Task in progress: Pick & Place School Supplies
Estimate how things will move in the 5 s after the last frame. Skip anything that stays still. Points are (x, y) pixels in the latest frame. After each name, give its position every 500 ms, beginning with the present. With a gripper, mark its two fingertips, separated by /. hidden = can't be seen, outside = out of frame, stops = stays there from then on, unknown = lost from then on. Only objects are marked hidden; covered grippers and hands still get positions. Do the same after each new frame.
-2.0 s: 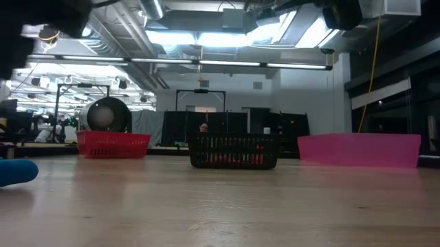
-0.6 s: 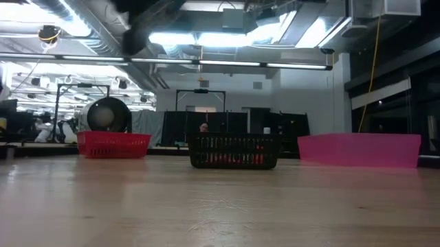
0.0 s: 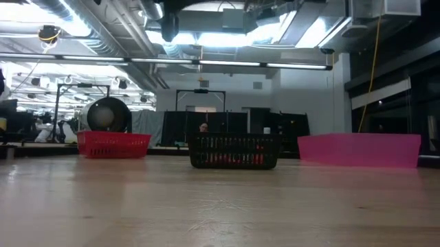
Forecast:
robot's left gripper: outside outside outside outside (161, 8)/outside (176, 9)/outside (177, 1)/outside outside outside stops
robot's right gripper: outside outside outside outside (310, 68)/(312, 69) (328, 109)/(330, 110) (317, 120)/(327, 122) (286, 111)/(292, 114) (263, 107)/(261, 107) (266, 129)/(262, 128) (271, 143)/(267, 142)

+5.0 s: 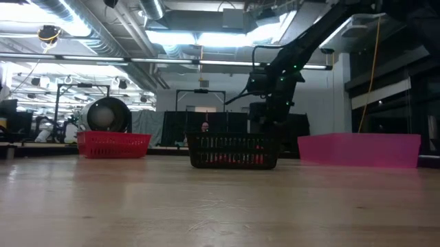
blue-handled scissors: hidden hidden hidden hidden hidden hidden (266, 113) (312, 119) (343, 127) hidden hidden
robot's right gripper: (271, 143)/(267, 142) (272, 143)/(268, 141) (270, 148)/(266, 147) (272, 151)/(268, 150) (269, 150)/(267, 149) (255, 136)/(254, 136) (258, 101)/(260, 103) (304, 116)/(306, 116) (342, 115)/(345, 116) (339, 121)/(344, 123) (326, 106)/(337, 112)

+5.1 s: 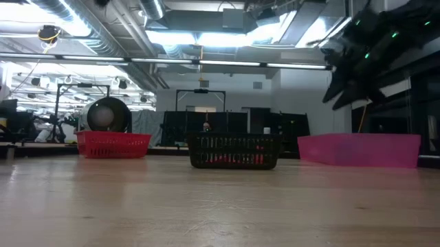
robot's left gripper: outside (122, 76)/(120, 63) (127, 91)/(125, 81) (123, 90)/(120, 83) (121, 93)/(119, 84) stops
robot's right gripper: (324, 95)/(334, 102) (335, 44)/(340, 54) (342, 27)/(345, 40) (341, 19)/(344, 34) (356, 18)/(358, 33) (386, 30)/(380, 46) outside/(334, 13) (346, 30)/(341, 39) (359, 35)/(350, 44) (355, 35)/(348, 45) (355, 35)/(348, 45)

